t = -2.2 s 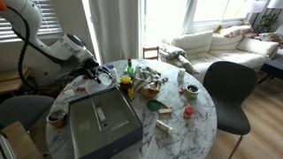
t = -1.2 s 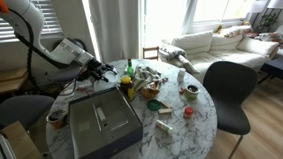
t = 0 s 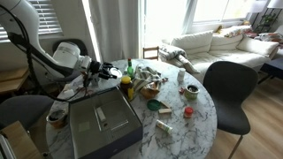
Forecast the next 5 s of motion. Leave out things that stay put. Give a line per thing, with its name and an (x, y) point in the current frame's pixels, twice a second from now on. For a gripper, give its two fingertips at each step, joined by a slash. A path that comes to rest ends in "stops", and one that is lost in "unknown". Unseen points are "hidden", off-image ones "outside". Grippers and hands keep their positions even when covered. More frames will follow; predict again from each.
translucent plastic container: (110, 78) (108, 78) (106, 79) (105, 81) (106, 81) (105, 82) (105, 82) (105, 82) (104, 82) (102, 82) (100, 82)
gripper: (117, 77)/(118, 70) (116, 73)/(115, 67) (115, 75)/(113, 68) (113, 75)/(111, 71) (114, 75)/(112, 71) (113, 75)/(112, 71) (113, 75)/(112, 71) (112, 76)/(111, 72) (110, 77)/(109, 74) (107, 80)/(106, 75) (104, 81)/(104, 75)

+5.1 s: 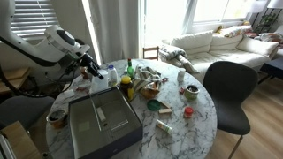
translucent plastic container: (100, 82) (96, 80) (101, 80) (100, 81) (100, 83) (102, 81) (109, 80) (108, 81) (107, 82) (106, 83) (105, 83)
gripper: (103, 78)/(103, 73) (101, 76)/(99, 70) (104, 73)/(105, 70) (101, 76)/(104, 73) (102, 78)/(103, 75) (103, 76)/(104, 74) (109, 75)/(111, 71) (107, 81)/(111, 74) (106, 82)/(109, 74) (103, 82)/(105, 74) (100, 84)/(102, 77)

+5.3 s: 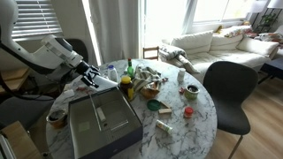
translucent plastic container: (105, 83) (104, 83) (103, 83) (101, 82) (98, 81) (98, 79) (98, 79) (99, 84) (97, 88) (96, 89) (96, 91)
gripper: (99, 86)/(102, 79) (98, 87)/(102, 78) (96, 86)/(101, 77) (92, 87)/(98, 77) (89, 83)/(97, 73) (89, 82)/(98, 72) (88, 77)/(98, 69) (89, 86)/(102, 79) (88, 90)/(102, 84) (90, 94)/(103, 87) (91, 100)/(105, 93)

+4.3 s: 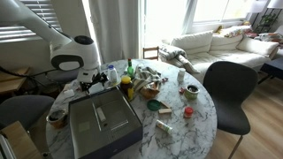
gripper: (89, 93)/(102, 86) (91, 98)/(105, 91) (91, 99)/(105, 92) (94, 87)/(107, 80) (91, 68)/(101, 59) (87, 68)/(93, 60) (88, 67)/(93, 60) (86, 70)/(88, 63) (90, 73)/(89, 67) (92, 76)/(91, 73) (93, 73)/(93, 73)

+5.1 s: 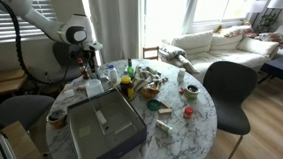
grey metal cup: (94, 75) (94, 64) (86, 64) (83, 69) (84, 72) (86, 73) (89, 73) stops
gripper: (94, 72)/(94, 72) (93, 61)/(93, 61) (81, 60)/(81, 59) (75, 68)/(76, 68) (77, 71)/(77, 71) (80, 73)/(80, 73) (82, 73)/(83, 73) (82, 76)/(85, 72) (79, 78)/(88, 68) (81, 72)/(88, 61) (68, 48)/(70, 40)

